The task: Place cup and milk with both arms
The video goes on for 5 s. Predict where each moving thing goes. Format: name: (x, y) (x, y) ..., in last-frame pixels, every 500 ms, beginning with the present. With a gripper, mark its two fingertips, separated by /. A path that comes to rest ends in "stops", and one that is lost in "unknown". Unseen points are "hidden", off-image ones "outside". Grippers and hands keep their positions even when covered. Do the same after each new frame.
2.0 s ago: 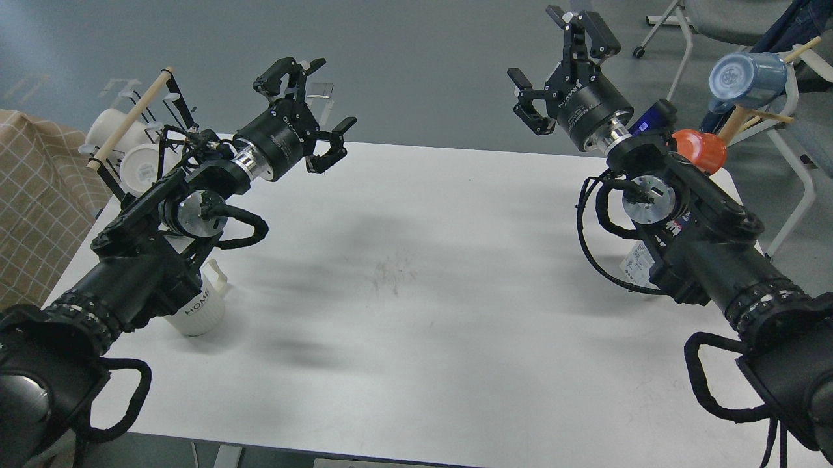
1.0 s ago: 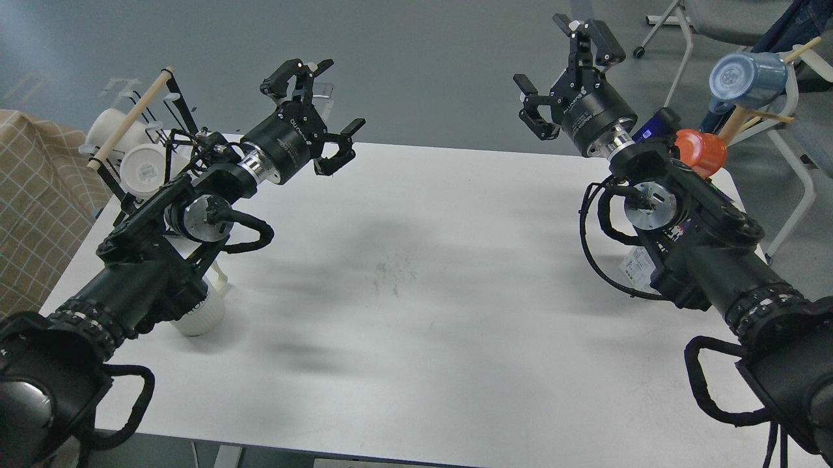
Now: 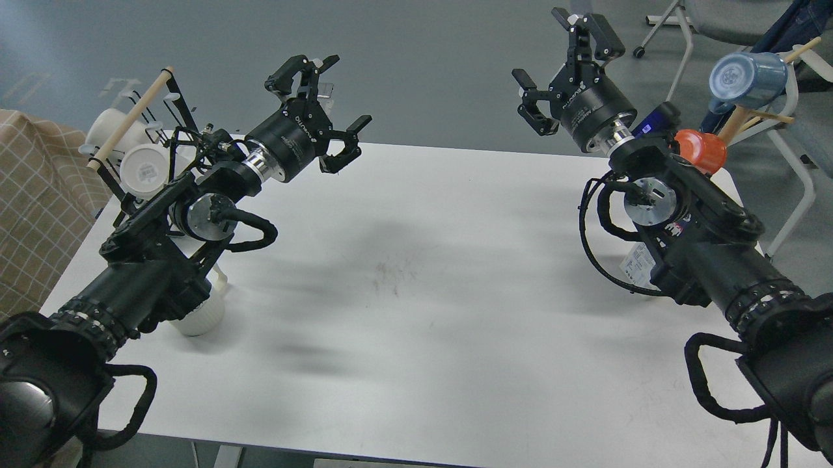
white HOME mug: (187, 298) (187, 298) (187, 298) (187, 298) (187, 298) (187, 298) (187, 298) (187, 298) (187, 298) (192, 292) (207, 273)
robot's left gripper: (337, 62)/(367, 116) (333, 62)/(362, 116) (313, 55)/(343, 109) (314, 50)/(347, 104) (318, 59)/(333, 116) (277, 131)/(244, 148) (190, 194)/(142, 187) (187, 271)/(142, 259) (169, 279)/(122, 271) (177, 288)/(147, 283) (159, 301)/(159, 301)
robot's right gripper: (561, 16)/(522, 71) (562, 8)/(523, 65) (563, 11)/(524, 67) (566, 21)/(529, 76) (560, 20)/(525, 76) (559, 21)/(524, 76) (550, 26)/(518, 81) (547, 27)/(515, 83) (545, 32)/(513, 87) stops

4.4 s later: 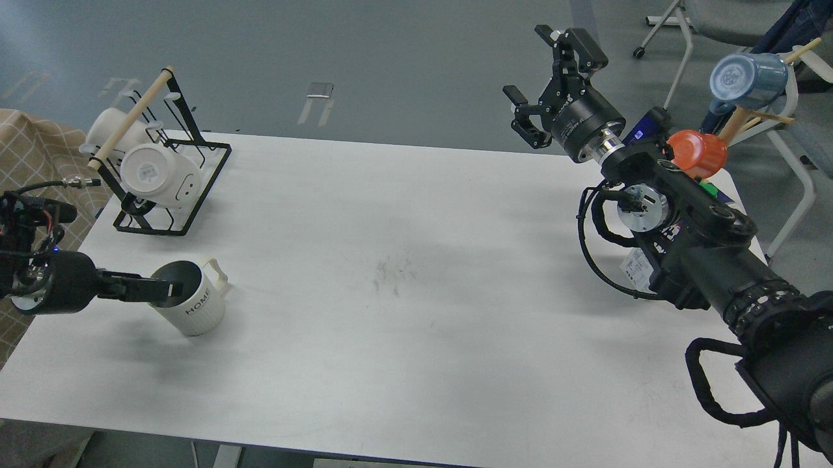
white HOME mug: (187, 298) (203, 279) (218, 260) (254, 230) (337, 226) (366, 236) (380, 250) (381, 264) (382, 277) (383, 291) (385, 286)
robot's left gripper: (180, 288)/(137, 281) (161, 301)/(161, 301) (164, 286)/(164, 286) (234, 219)/(234, 219) (338, 208)/(338, 208) (357, 208)/(357, 208) (371, 243)/(371, 243) (353, 252)/(353, 252) (354, 263)/(354, 263) (367, 278)/(367, 278) (373, 284)/(362, 260)
robot's right gripper: (545, 33)/(513, 88) (545, 36)/(513, 91) (544, 37)/(513, 92) (544, 37)/(513, 91) (542, 19)/(511, 76) outside/(503, 17) outside outside outside outside outside

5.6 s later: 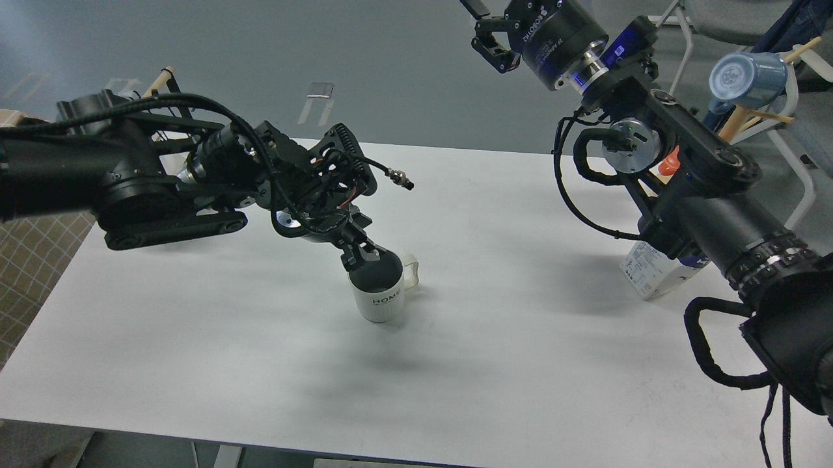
robot's left gripper: (381, 256)/(368, 228) (405, 121)/(381, 94) outside/(288, 7) outside outside outside outside/(327, 17) outside/(332, 23) stops
robot's right gripper: outside outside/(469, 34) outside outside (813, 63)/outside (794, 211)/outside (779, 227)/outside (774, 223)/outside (739, 255)/(791, 222) (687, 263)/(734, 237) (690, 268)/(737, 242)

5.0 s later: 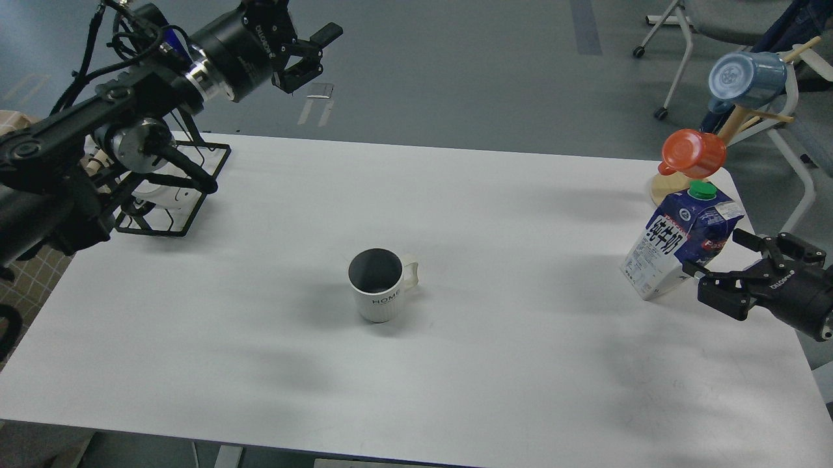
blue and white milk carton: (681, 242) (678, 232) (673, 220) (617, 193) (507, 200) (445, 218) (430, 225) stops
robot's right gripper: (690, 268)/(737, 242) (680, 248)/(704, 235) (690, 241)/(690, 241) (654, 190)/(654, 190) (516, 194)/(516, 194) (450, 218)/(450, 218) (440, 222)/(440, 222) (431, 236)/(449, 218) (430, 242)/(456, 215) (446, 240)/(472, 211) (475, 248)/(500, 217)

